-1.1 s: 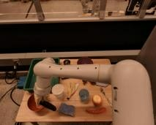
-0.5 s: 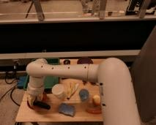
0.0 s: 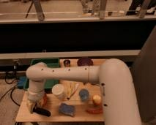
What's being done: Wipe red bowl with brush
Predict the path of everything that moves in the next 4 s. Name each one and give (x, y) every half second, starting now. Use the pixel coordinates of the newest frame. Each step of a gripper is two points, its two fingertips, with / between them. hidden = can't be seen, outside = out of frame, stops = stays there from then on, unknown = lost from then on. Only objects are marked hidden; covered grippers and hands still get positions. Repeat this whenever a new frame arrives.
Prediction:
black-handled brush: (40, 111) (46, 110) (46, 106) (44, 108) (42, 110) (42, 111) (42, 107) (40, 106) (38, 108)
red bowl: (38, 100) (37, 103) (37, 104) (36, 104) (34, 104) (34, 104) (35, 104) (36, 102) (36, 100)
robot's right gripper: (32, 114)/(31, 115) (39, 114)/(38, 114) (40, 109)/(38, 110) (35, 108)/(33, 109) (32, 115)/(31, 116) (36, 116)/(34, 116) (38, 112)/(37, 113) (34, 108)/(33, 109) (32, 113)/(30, 114)

